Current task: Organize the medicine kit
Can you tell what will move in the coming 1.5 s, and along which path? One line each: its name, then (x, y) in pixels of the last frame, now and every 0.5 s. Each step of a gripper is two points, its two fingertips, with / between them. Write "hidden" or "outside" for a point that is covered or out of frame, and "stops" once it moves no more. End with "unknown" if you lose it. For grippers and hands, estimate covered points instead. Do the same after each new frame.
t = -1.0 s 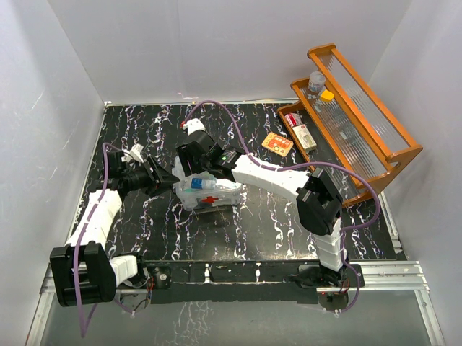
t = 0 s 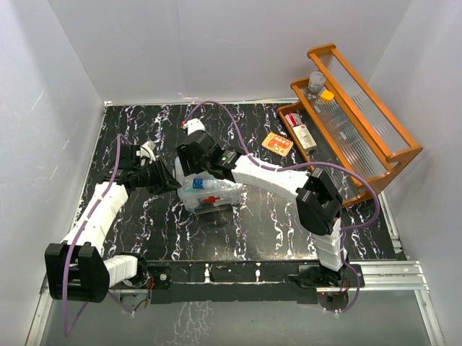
robot's left gripper: (177, 188)/(181, 186) (166, 180)/(182, 173) (148, 164)/(172, 159) (123, 169)/(151, 167)
robot's right gripper: (183, 168)/(198, 162) (187, 166)/(202, 161) (248, 161)/(267, 160) (298, 154)/(320, 158)

